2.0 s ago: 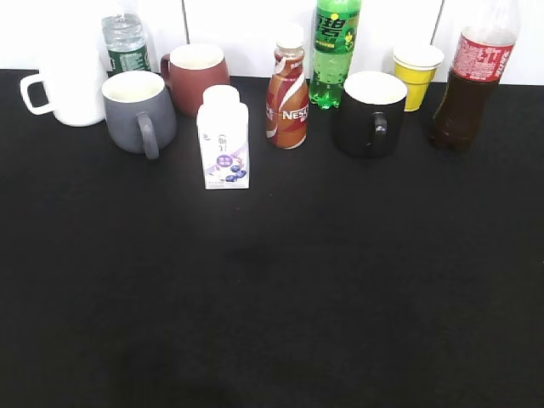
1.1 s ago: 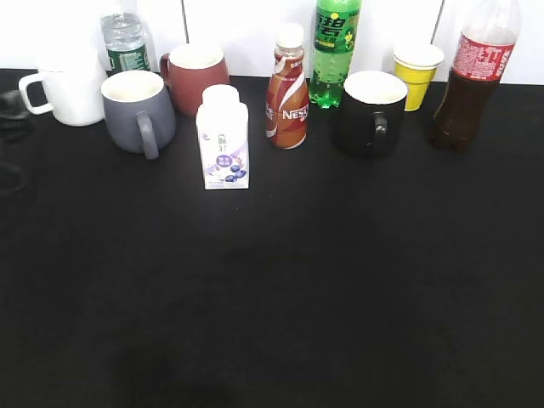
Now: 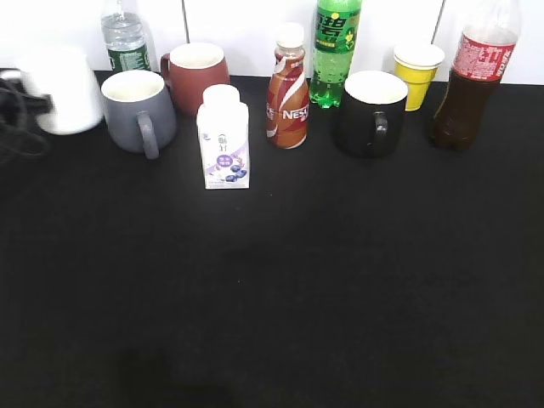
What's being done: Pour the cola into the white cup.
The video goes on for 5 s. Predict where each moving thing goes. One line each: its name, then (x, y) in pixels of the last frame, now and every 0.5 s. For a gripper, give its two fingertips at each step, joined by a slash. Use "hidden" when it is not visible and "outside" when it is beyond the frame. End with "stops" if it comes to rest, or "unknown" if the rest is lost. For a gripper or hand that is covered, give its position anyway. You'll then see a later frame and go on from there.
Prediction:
white mug: (58, 90) (28, 132) (130, 178) (133, 180) (137, 182) (141, 187) (154, 206) (167, 219) (180, 218) stops
cola bottle with red label: (476, 70) (476, 70) (476, 70) (480, 68) (484, 67) (474, 33) (326, 52) (289, 70) (279, 82) (280, 90) (280, 84)
robot's left gripper: (16, 87)/(19, 86) outside (92, 142)/(95, 143) (93, 138)/(97, 139) (93, 138)/(97, 139) (106, 145)/(110, 146) (131, 160)/(134, 162) (138, 164)/(141, 166) (157, 158)/(160, 160) stops
robot's right gripper: outside outside (493, 109)/outside (448, 90)/(498, 91) (449, 87)/(479, 86) (440, 49)/(473, 41) (300, 97)/(322, 63) (291, 86)/(307, 44) (302, 79)/(311, 37) (310, 62)/(315, 22) (313, 57)/(319, 17)

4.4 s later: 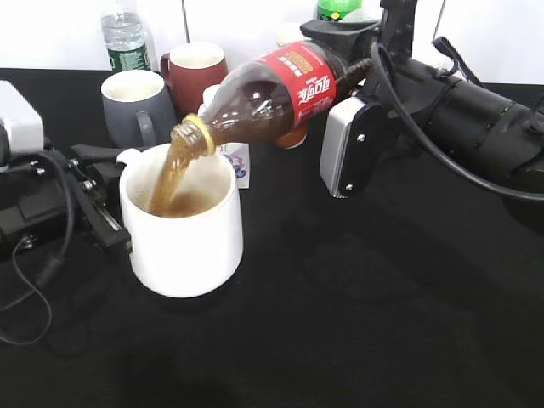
white mug: (180, 220) (180, 221) (178, 206) (159, 172) (52, 126) (29, 92) (67, 88) stops
cola bottle with red label: (280, 92) (280, 86) (278, 86) (339, 51) (461, 41) (500, 53) (514, 58) (527, 44) (493, 52) (465, 63) (465, 65)
robot's left gripper: (157, 159)/(160, 162) (157, 160)/(159, 162) (151, 144)/(154, 146) (143, 132)/(145, 133) outside outside (33, 79)/(41, 79) outside/(10, 87) (1, 40)/(30, 44) outside/(28, 43) outside/(14, 185)
robot's right gripper: (309, 70)/(314, 29) (313, 59)/(318, 19) (311, 62)/(321, 22) (301, 53)/(330, 31) (456, 67)/(495, 63) (454, 75)/(495, 69) (468, 76)/(508, 73) (542, 46)/outside (444, 76)/(472, 75) (437, 93)/(480, 92) (520, 181)/outside

